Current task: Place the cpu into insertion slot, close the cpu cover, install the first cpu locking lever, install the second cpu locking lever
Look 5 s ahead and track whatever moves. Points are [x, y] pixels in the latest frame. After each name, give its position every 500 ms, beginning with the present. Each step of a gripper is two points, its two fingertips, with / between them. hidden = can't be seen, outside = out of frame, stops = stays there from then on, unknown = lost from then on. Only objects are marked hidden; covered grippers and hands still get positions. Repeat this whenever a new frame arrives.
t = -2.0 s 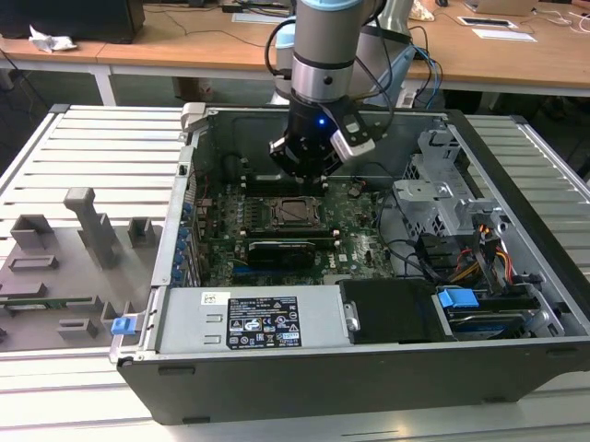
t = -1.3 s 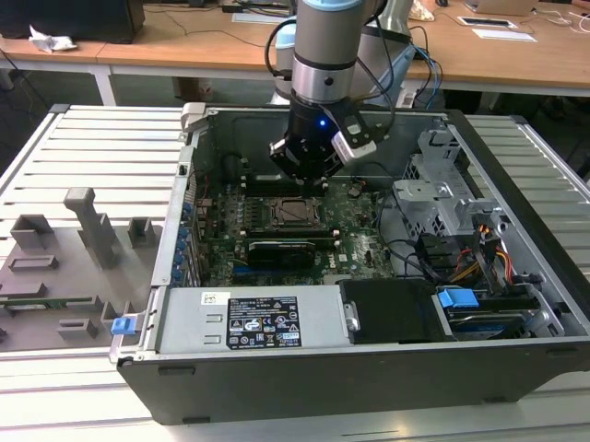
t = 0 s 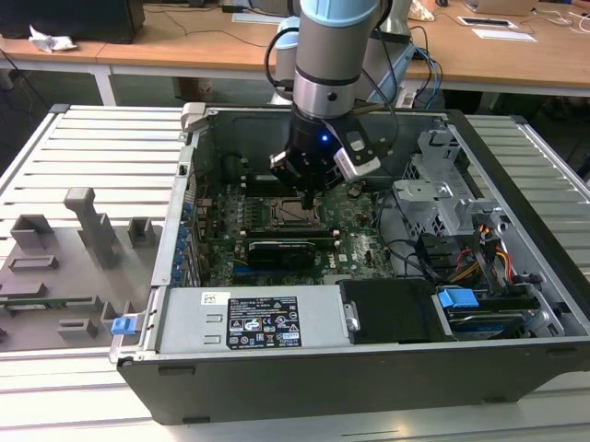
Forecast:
gripper: [307, 208]/[307, 208] [308, 213]/[307, 213] [308, 216]/[307, 216] [306, 219]/[305, 219] [295, 220]/[295, 220] [292, 222]/[292, 222] [289, 225]/[289, 225] [286, 226]/[286, 226] [285, 226]/[284, 226] [283, 227]/[283, 227] [280, 226]/[279, 226]

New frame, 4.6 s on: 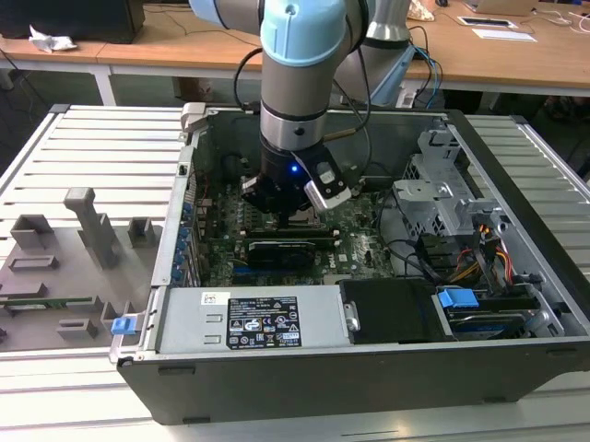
gripper: [283, 227]/[283, 227] [279, 226]/[278, 226] [275, 227]/[275, 227] [275, 227]/[274, 227] [274, 227]/[274, 227] stops

